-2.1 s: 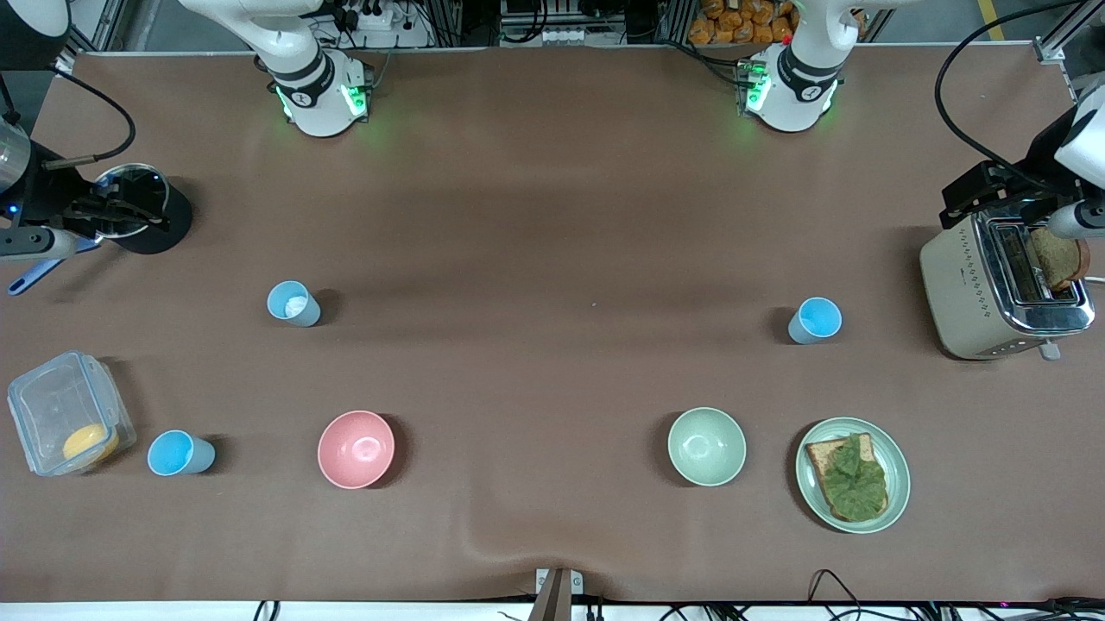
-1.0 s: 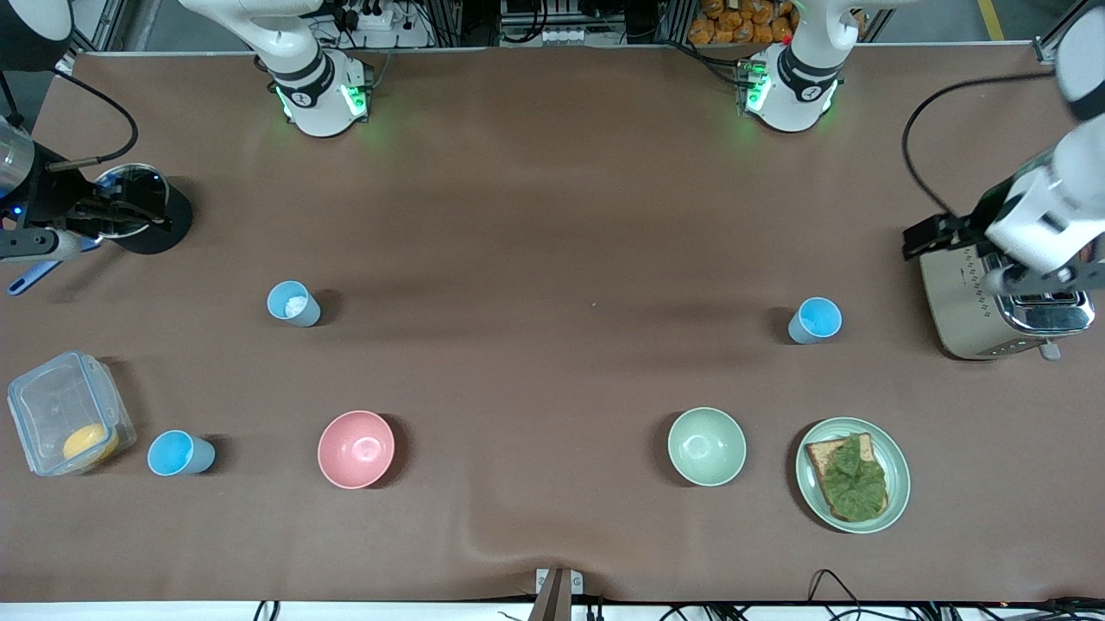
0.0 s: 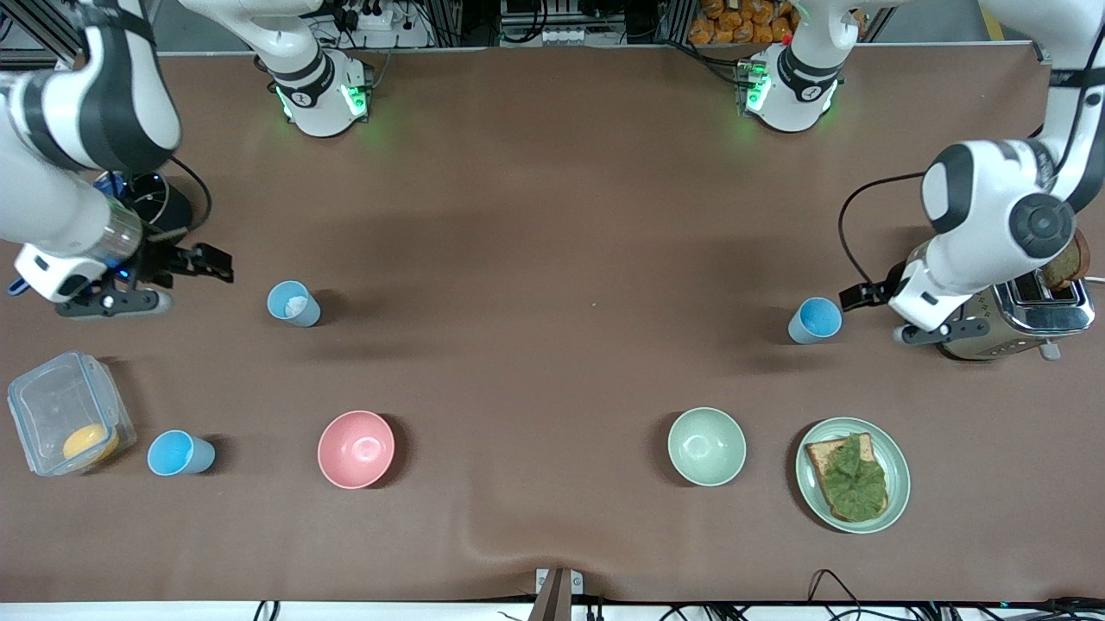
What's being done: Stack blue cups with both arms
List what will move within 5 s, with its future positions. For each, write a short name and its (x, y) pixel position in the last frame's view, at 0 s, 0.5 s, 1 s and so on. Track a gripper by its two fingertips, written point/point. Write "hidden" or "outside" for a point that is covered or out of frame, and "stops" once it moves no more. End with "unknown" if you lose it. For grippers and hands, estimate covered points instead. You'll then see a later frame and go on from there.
pale blue cup: (293, 304) (293, 304) (293, 304) (293, 304) (293, 304) (292, 307) (308, 298) (368, 282) (463, 262) (507, 263) (523, 266)
bright blue cup: (815, 321) (815, 321) (815, 321) (815, 321) (815, 319) (847, 317) (883, 271) (876, 271) (870, 274) stops
robot's left gripper: (846, 308)/(895, 302) (827, 319)/(873, 314) (825, 319)/(856, 316) (822, 318)/(847, 316) (825, 320)/(826, 320) (861, 317)/(863, 317) (907, 268)/(909, 268) (890, 274)/(892, 274) stops
robot's right gripper: (173, 282)/(229, 277) (225, 311)/(274, 307) (231, 313)/(277, 307) (229, 313)/(273, 307) (240, 314)/(275, 309) (268, 309)/(273, 309) (289, 298)/(290, 298) (330, 282)/(332, 281) (449, 257)/(450, 257) (489, 259)/(490, 259) (504, 261)/(506, 261)

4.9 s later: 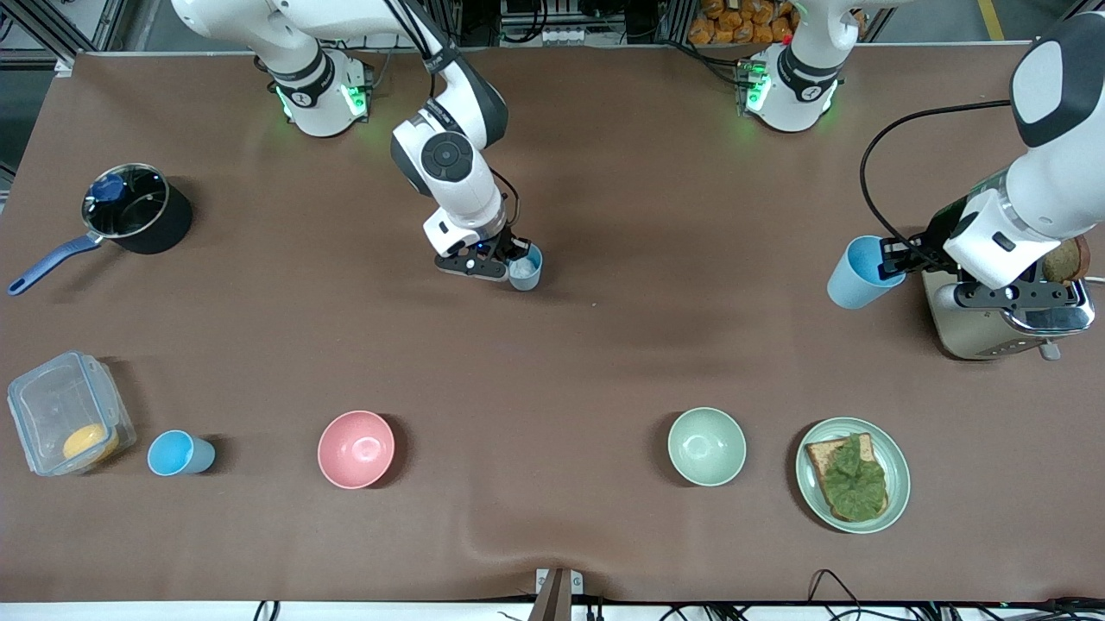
bright blue cup: (863, 273) (863, 273) (843, 266) (767, 247) (653, 231) (567, 234) (527, 240) (522, 246) (520, 252) stops
robot's left gripper: (882, 275)/(884, 275) (882, 275)/(884, 275) (864, 269)/(866, 269) (785, 248)/(787, 248) (670, 231)/(672, 231) (578, 230)/(580, 229) (546, 237)/(547, 237) (538, 241)/(540, 240) (533, 244)/(535, 243) (522, 256)/(541, 254) (521, 259)/(571, 252)
robot's right gripper: (504, 261)/(506, 261) (493, 262)/(518, 267) (446, 257)/(494, 271) (327, 294)/(382, 301) (175, 294)/(235, 306) (110, 274)/(171, 284) (104, 270)/(164, 279) stops

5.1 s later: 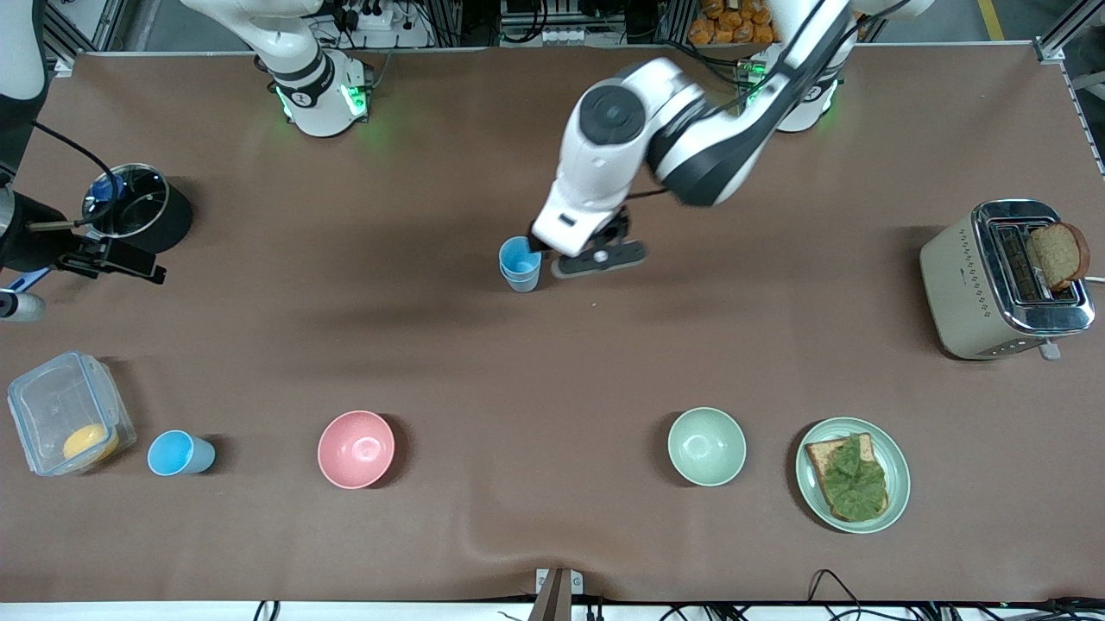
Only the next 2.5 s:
robot's left gripper: (544, 254)/(595, 244) (646, 270)/(702, 251) (765, 289)/(822, 267) (835, 276)/(898, 257) (919, 257)/(989, 243) (917, 253)/(987, 243)
robot's right gripper: (101, 272)/(161, 277) (109, 273)/(169, 278) (111, 273)/(170, 277) (114, 275)/(173, 279) (133, 279)/(192, 281) (137, 280)/(196, 282)

